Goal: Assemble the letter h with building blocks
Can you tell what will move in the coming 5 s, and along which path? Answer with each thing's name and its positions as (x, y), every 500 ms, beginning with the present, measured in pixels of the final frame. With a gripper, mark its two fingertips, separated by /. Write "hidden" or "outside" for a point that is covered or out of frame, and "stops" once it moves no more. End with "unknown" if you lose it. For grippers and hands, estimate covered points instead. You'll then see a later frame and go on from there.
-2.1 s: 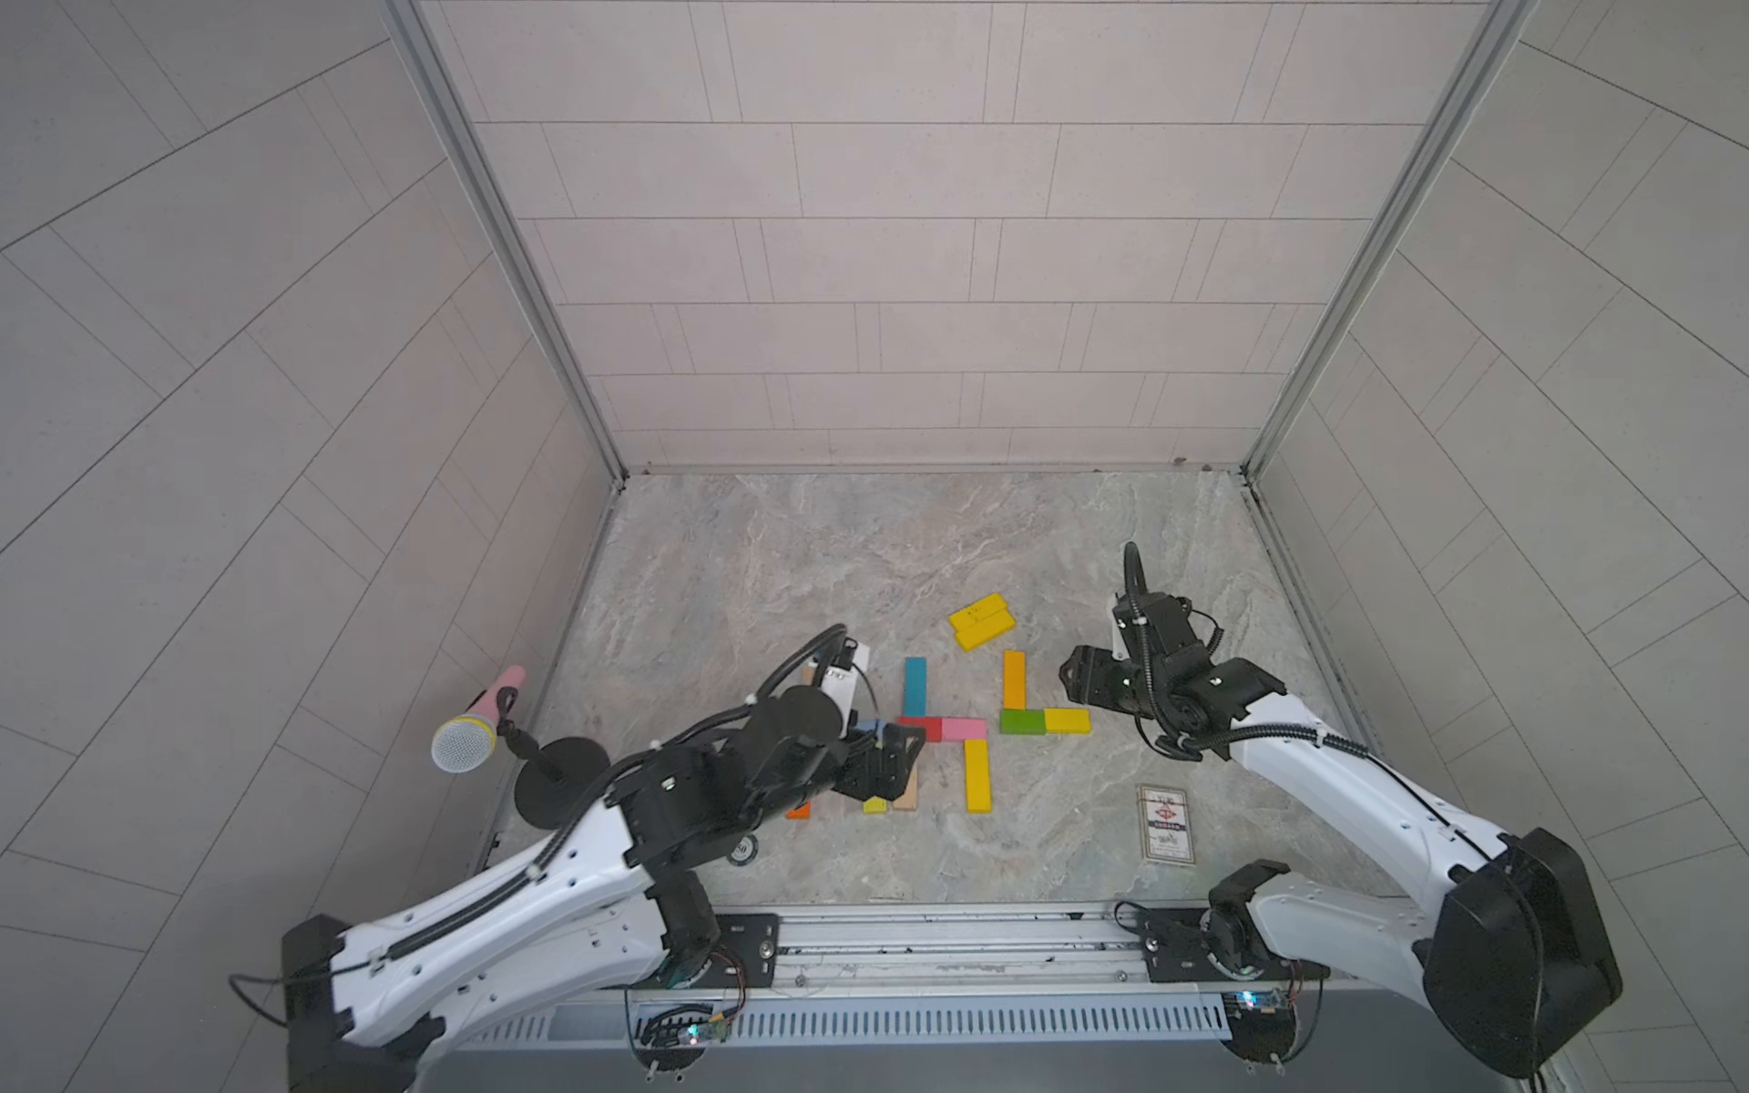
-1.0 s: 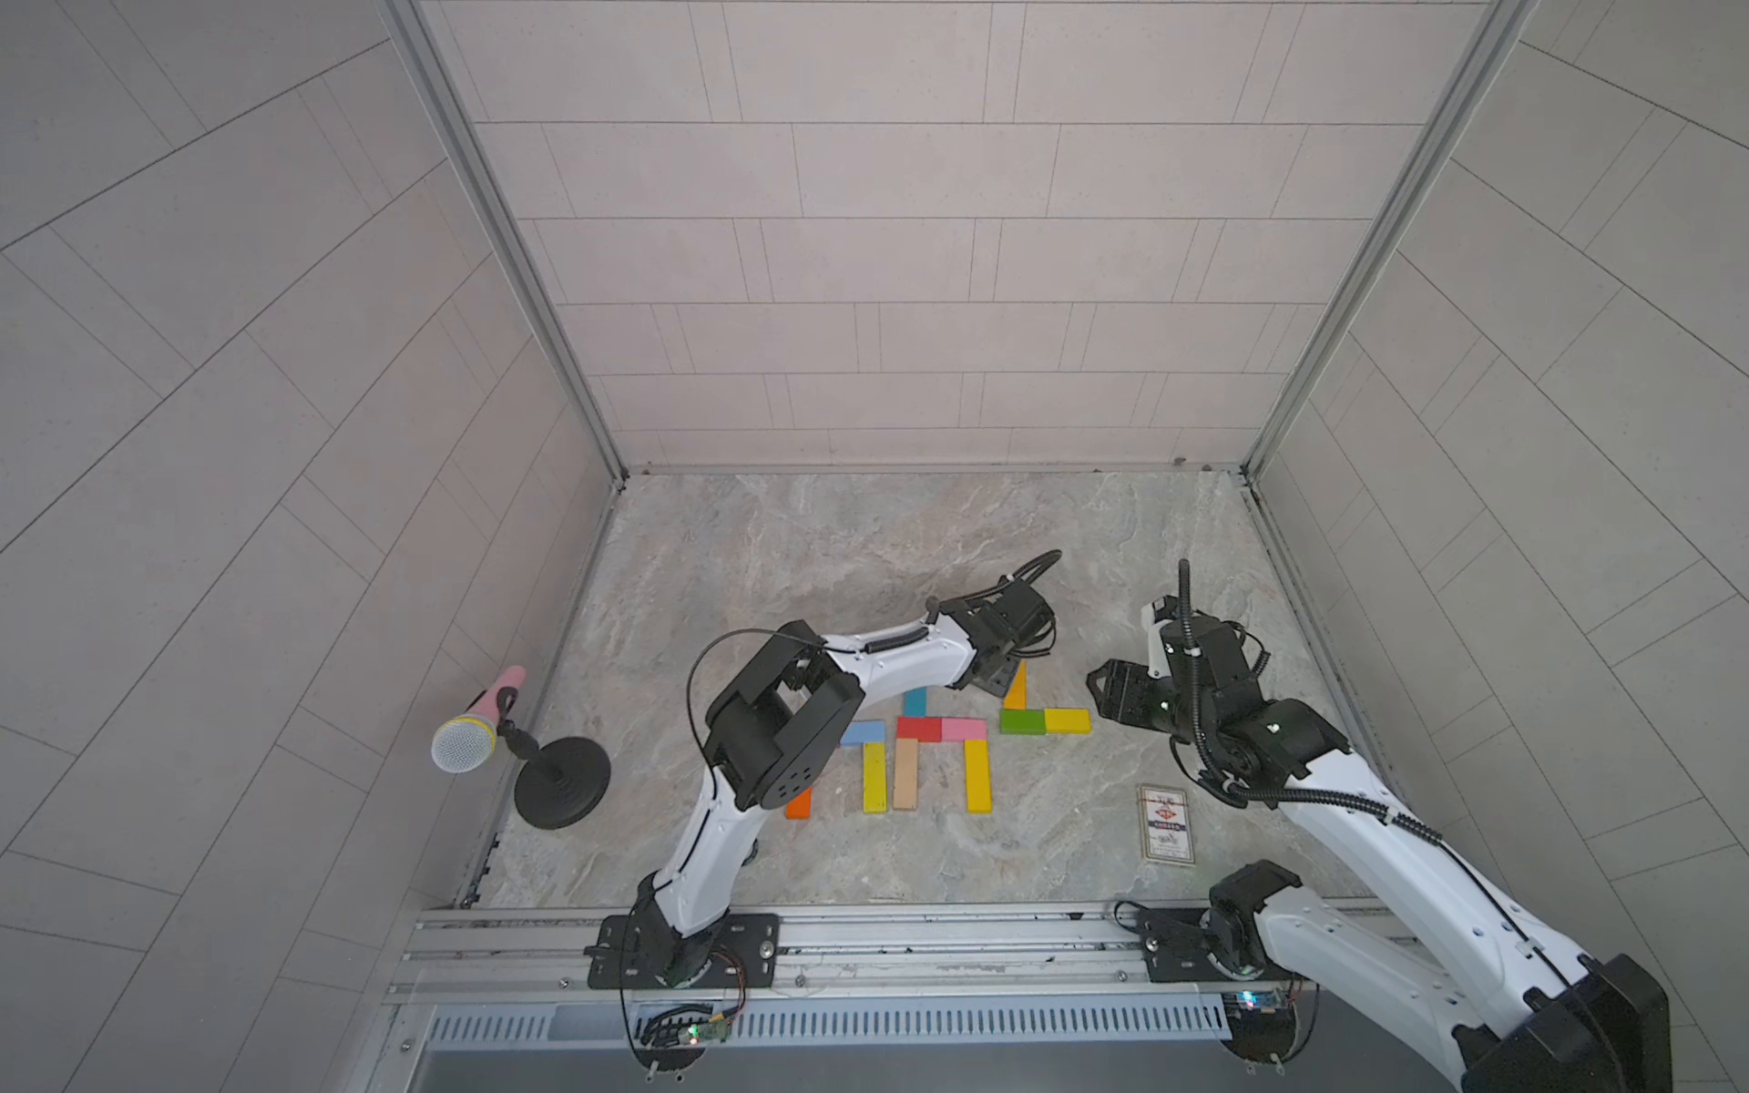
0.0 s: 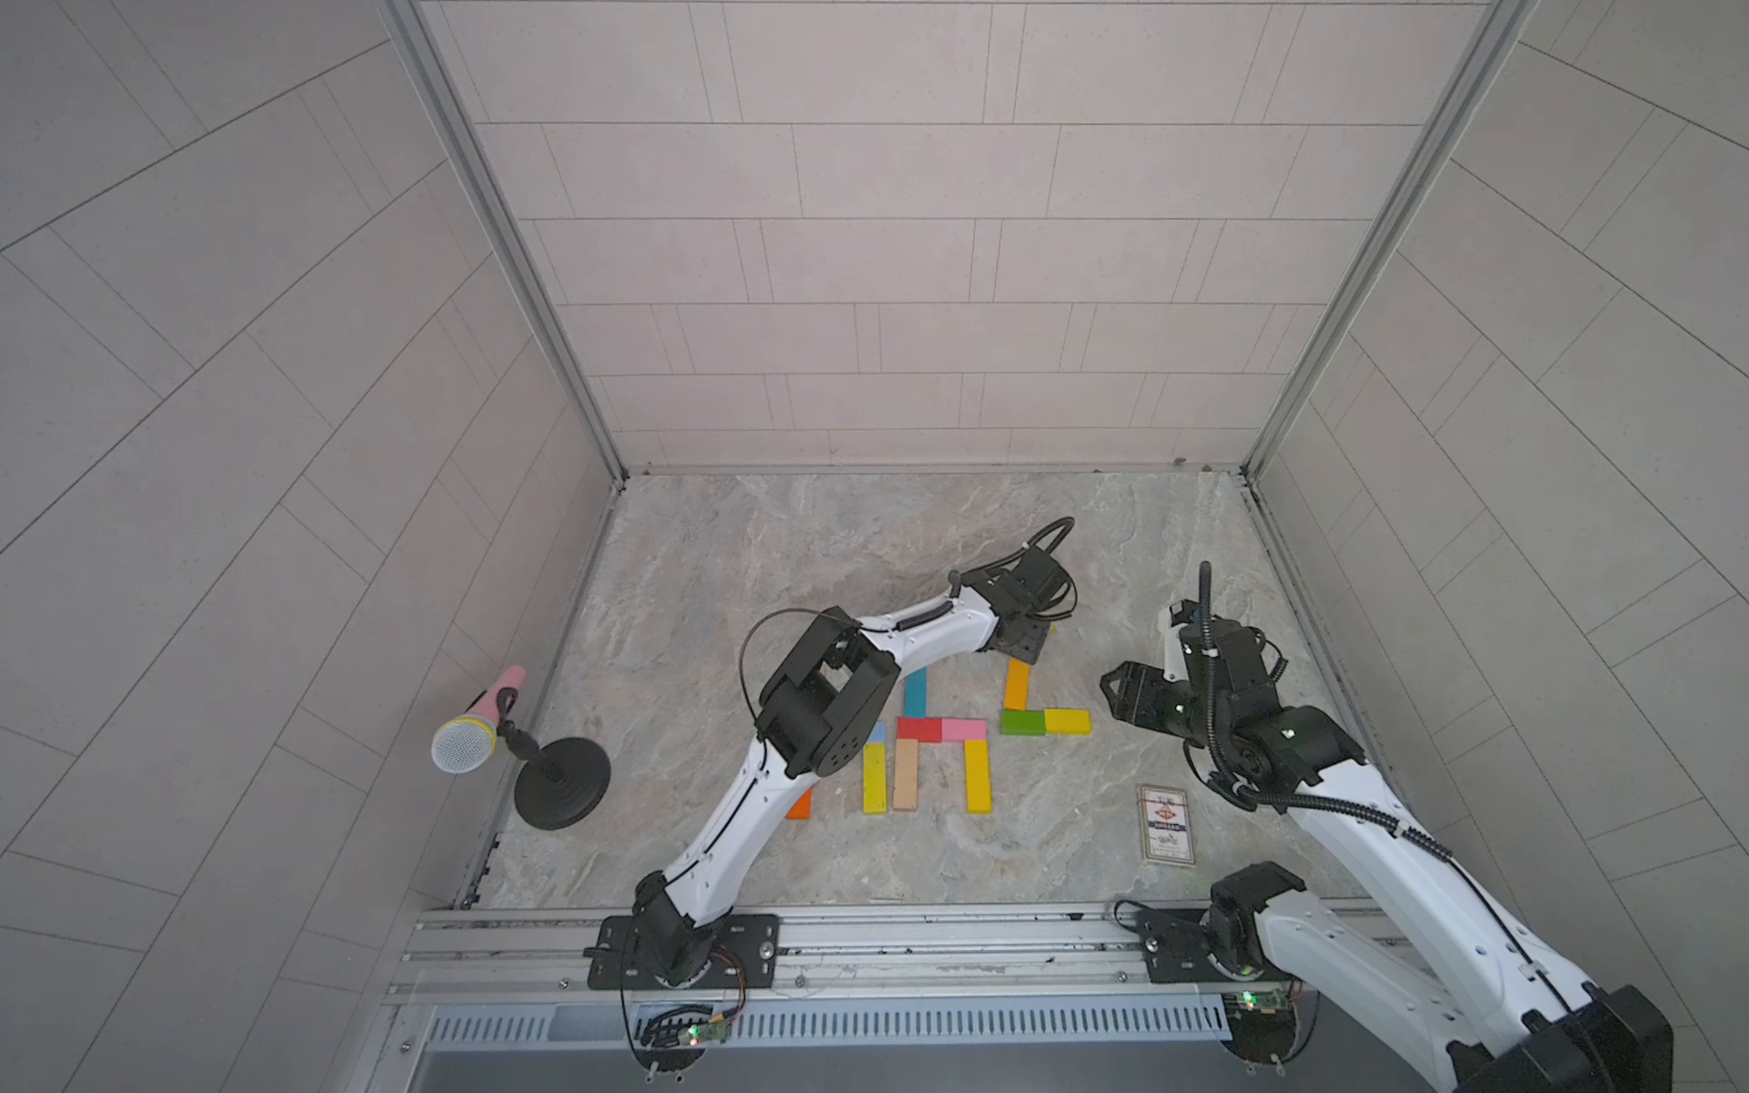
yellow block: hidden (1055, 623) (1084, 625) (1093, 626) (1095, 626) (1102, 628) (1106, 628) (1096, 624) (1058, 698) (1022, 773) hidden
left gripper: (1017, 650)/(1036, 659) (1047, 637)/(1066, 645) (1072, 632)/(1084, 649) (1079, 609)/(1075, 637) (1097, 615)/(1087, 645) (1103, 637)/(1084, 663) (1108, 647)/(1084, 671) (1096, 643)/(1074, 672) (1055, 723)/(1059, 741) (1035, 809)/(1061, 821) (1110, 833)/(1123, 872)
right gripper: (1107, 708)/(1104, 675) (1112, 705)/(1110, 672) (1112, 698)/(1114, 665) (1112, 697)/(1115, 664) (1114, 699)/(1117, 666) (1122, 706)/(1120, 671) (1125, 708)/(1125, 672) (1135, 703)/(1137, 670) stops

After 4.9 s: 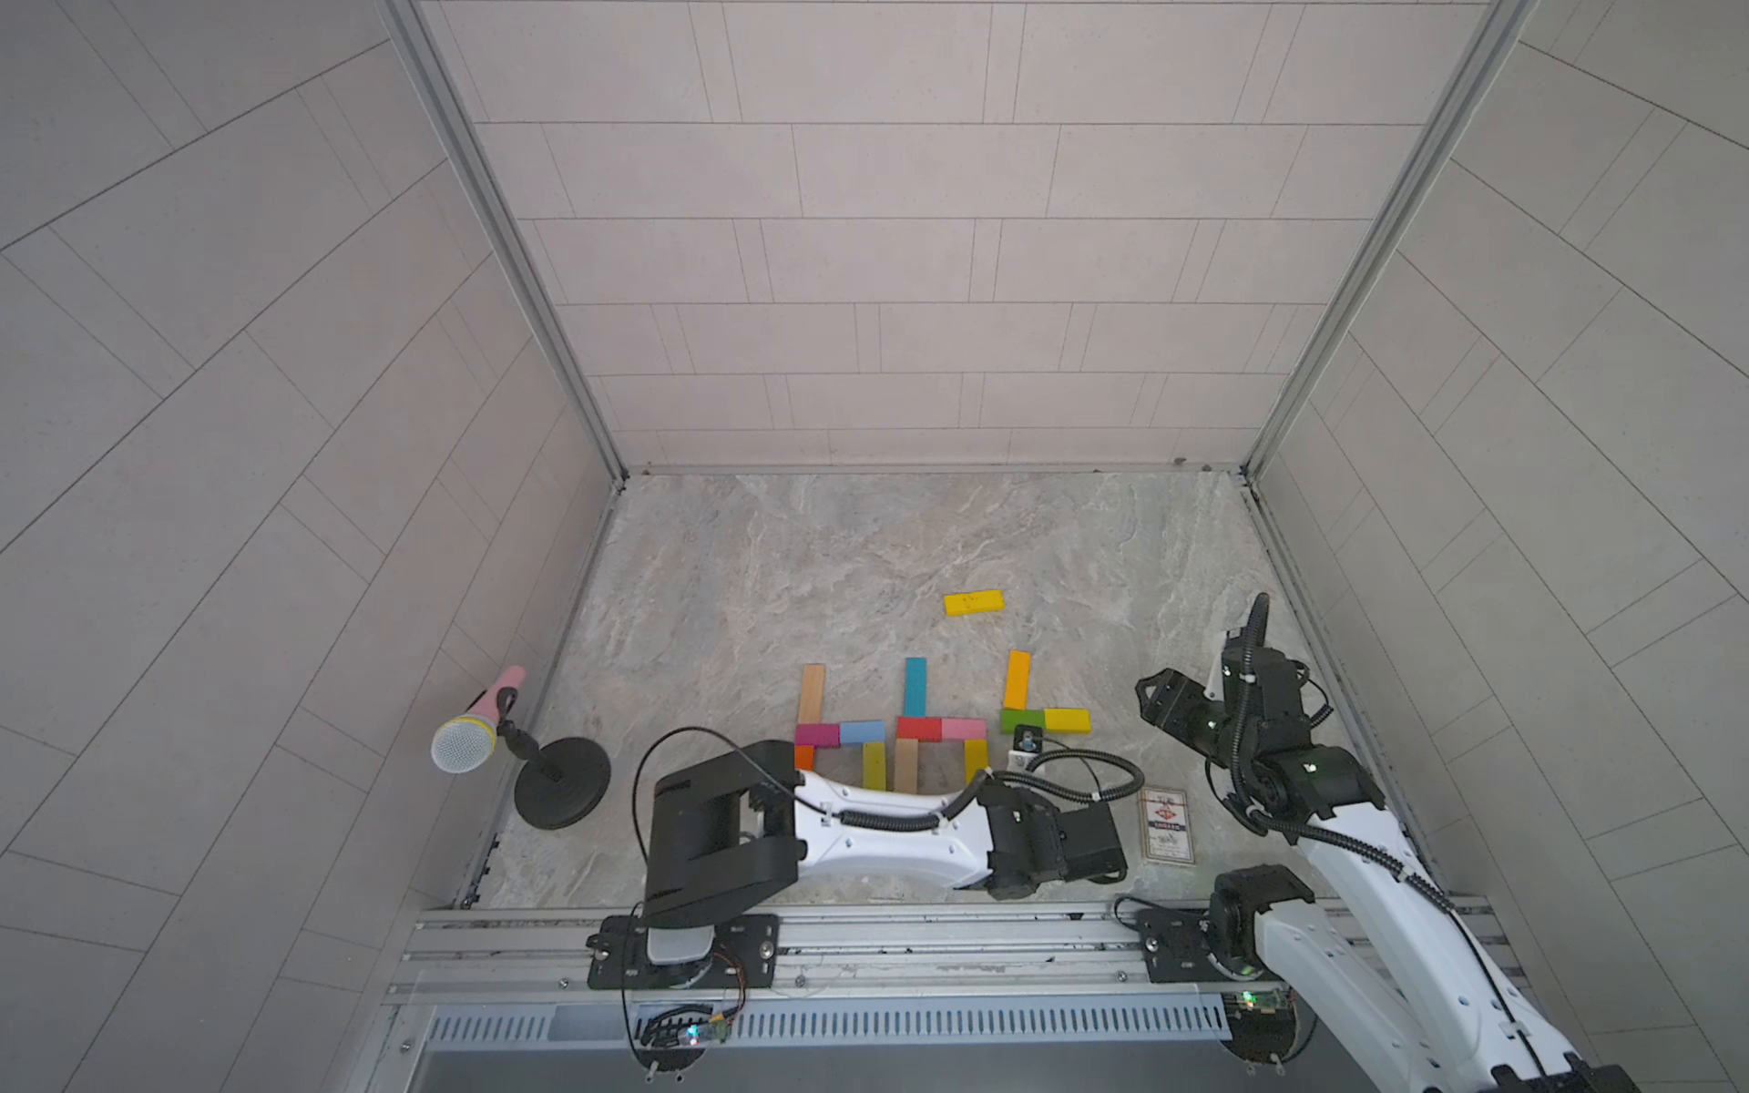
left gripper: (1107, 833)/(1120, 872) (1123, 833)/(1134, 872) (988, 771)/(1018, 774) (815, 725)/(873, 743) (764, 713)/(833, 741) (755, 713)/(824, 739) (752, 715)/(820, 738) (749, 717)/(816, 738) stops
right gripper: (1140, 710)/(1142, 678) (1140, 710)/(1142, 675) (1113, 752)/(1106, 718) (1053, 831)/(1045, 797) (1030, 849)/(1034, 825) (1023, 848)/(1039, 837) (1018, 837)/(1043, 833) (1012, 824)/(1041, 821) (1004, 812)/(1037, 810) stops

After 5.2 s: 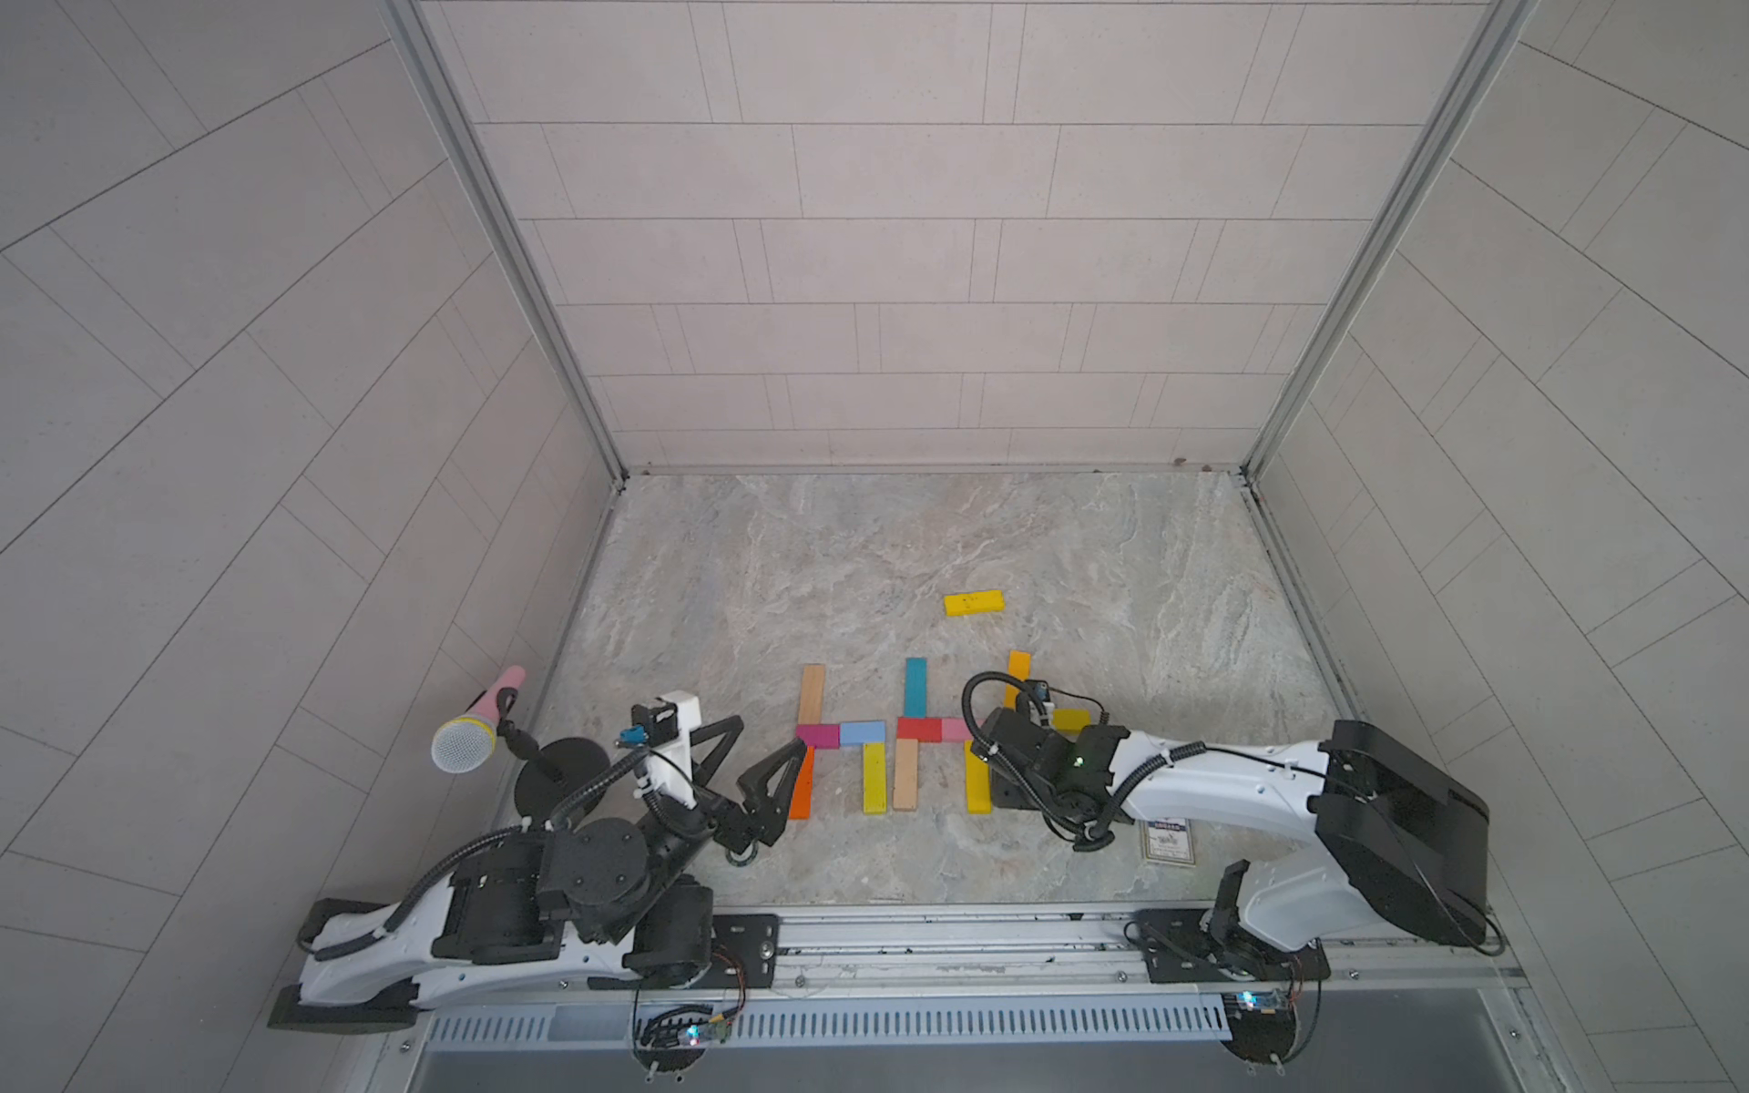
right gripper: (995, 801)/(1030, 798) (995, 779)/(1025, 776) (1011, 689)/(1017, 656) (999, 690)/(1002, 656) (986, 691)/(987, 656) (978, 685)/(976, 648) (972, 677)/(971, 640) (963, 651)/(965, 616) (951, 612)/(957, 577) (968, 621)/(950, 580) (978, 620)/(944, 582)

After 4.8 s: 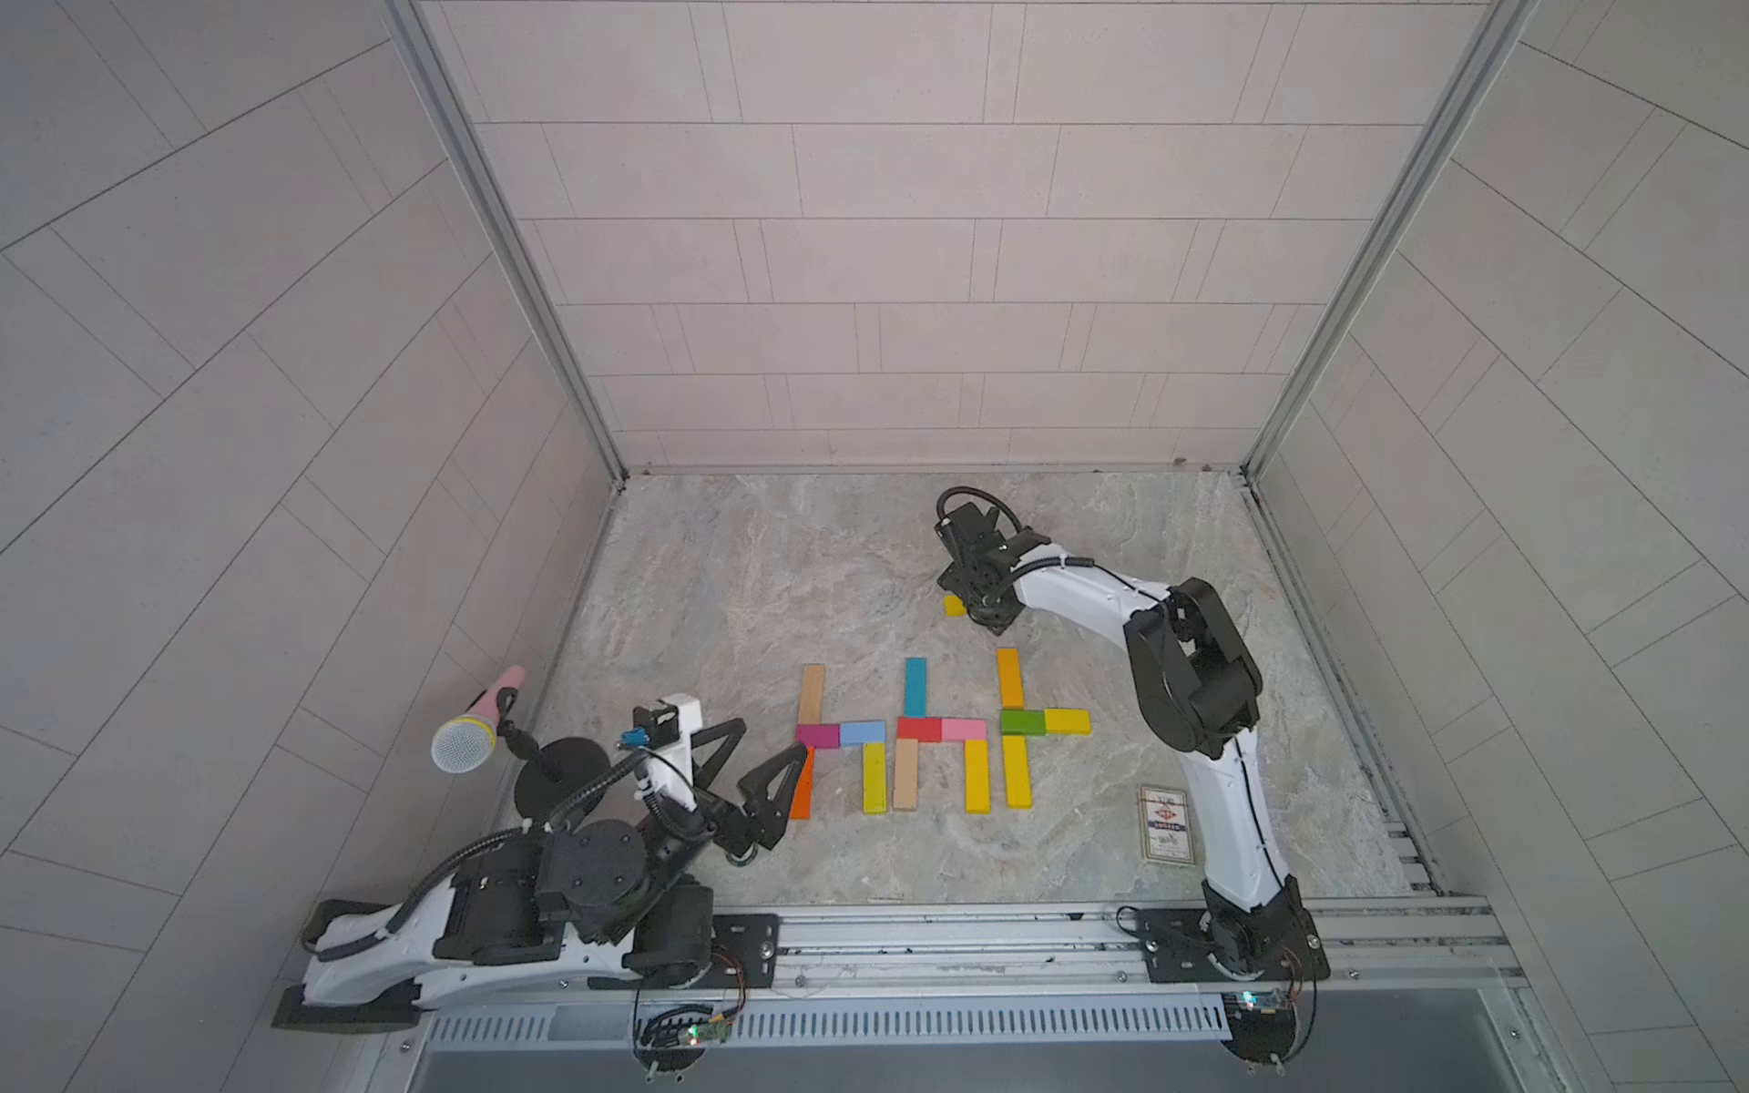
yellow block: (973, 601) (970, 600) (967, 598) (965, 585) (1039, 661) (1097, 758) stops
right gripper: (978, 626)/(946, 582) (978, 612)/(943, 582) (978, 598)/(940, 582) (977, 586)/(941, 583) (1047, 667)/(1017, 667) (1107, 765)/(1079, 765) stops

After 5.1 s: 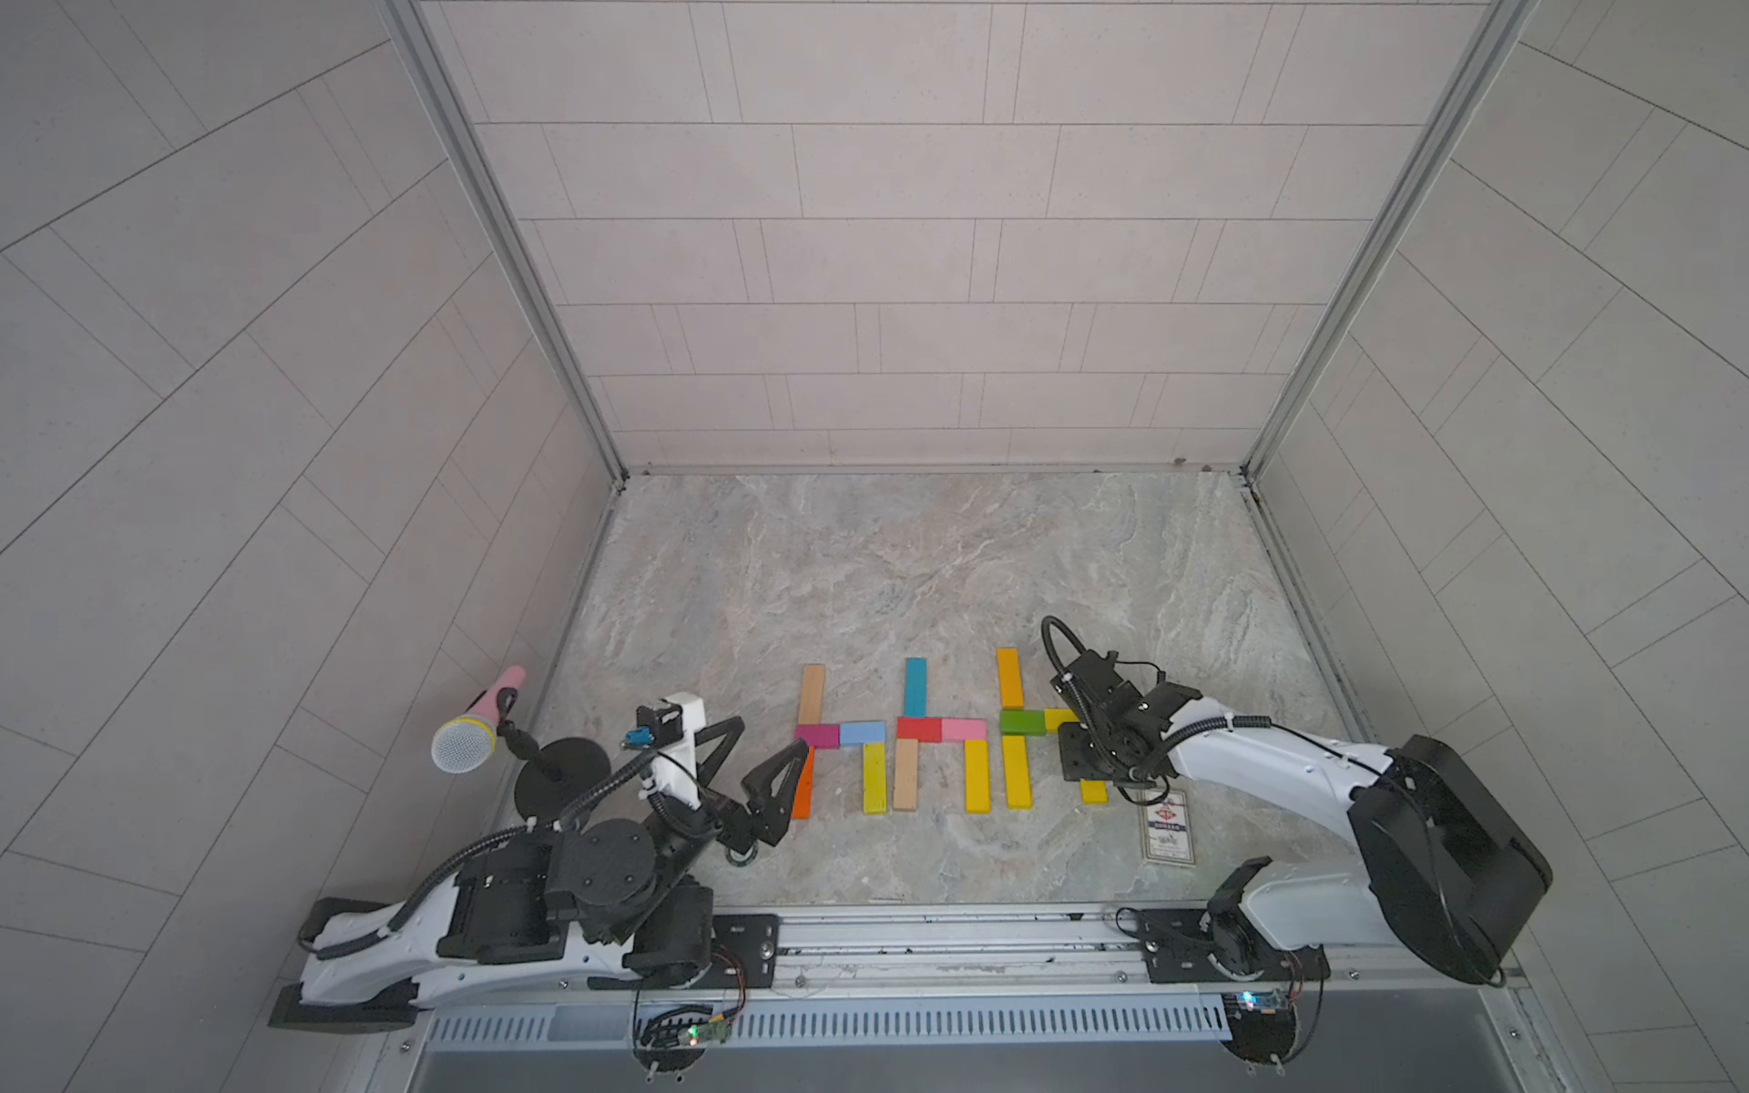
left gripper: (741, 719)/(806, 741) (743, 719)/(812, 743) (701, 699)/(776, 702) (713, 668)/(791, 663) (714, 642)/(787, 636) (688, 624)/(762, 619) stops
right gripper: (1101, 771)/(1068, 771) (1090, 749)/(1058, 749) (1090, 743)/(1074, 713) (1093, 736)/(1084, 688) (1073, 709)/(1064, 662) (1002, 679)/(990, 638) (958, 660)/(948, 623) stops

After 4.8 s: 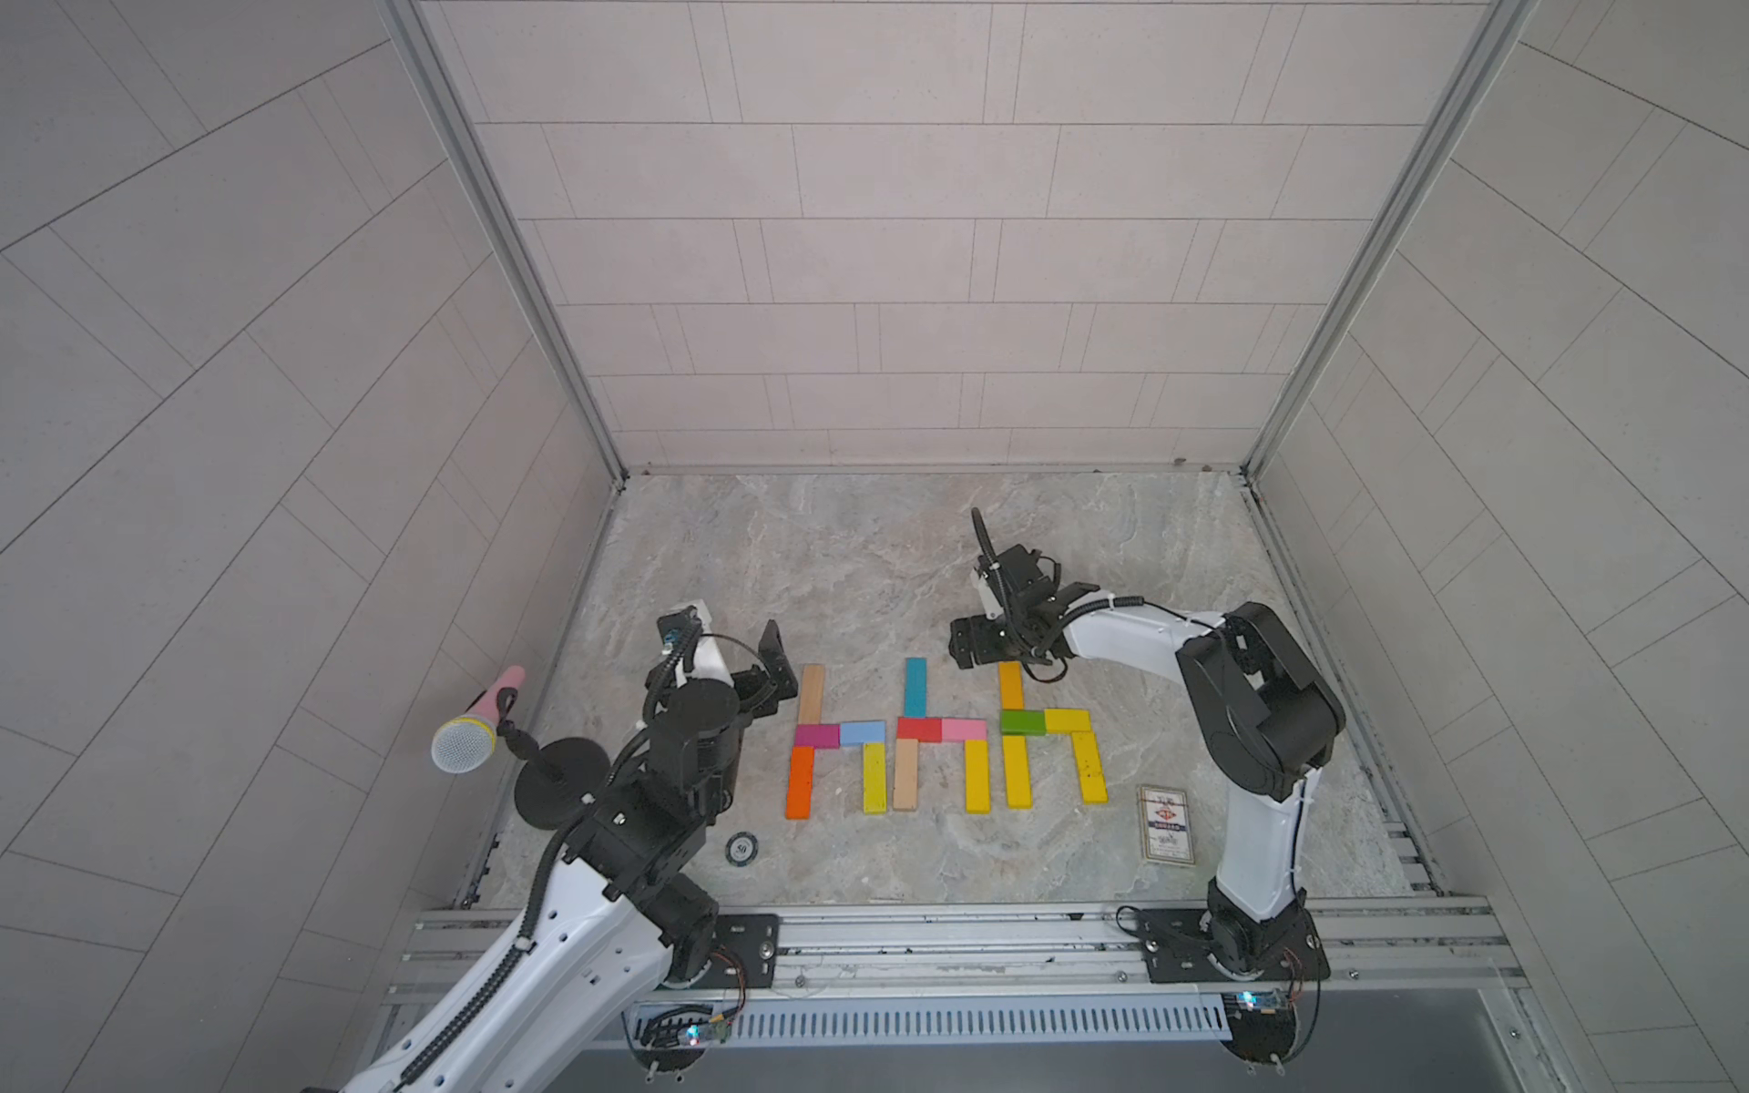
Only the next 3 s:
right gripper: (962, 667)/(951, 628) (971, 658)/(963, 619) (1039, 610)/(1029, 561) (1084, 648)/(1084, 598) (1134, 639)/(1145, 591) (1150, 653)/(1159, 613) (1137, 659)/(1142, 620)

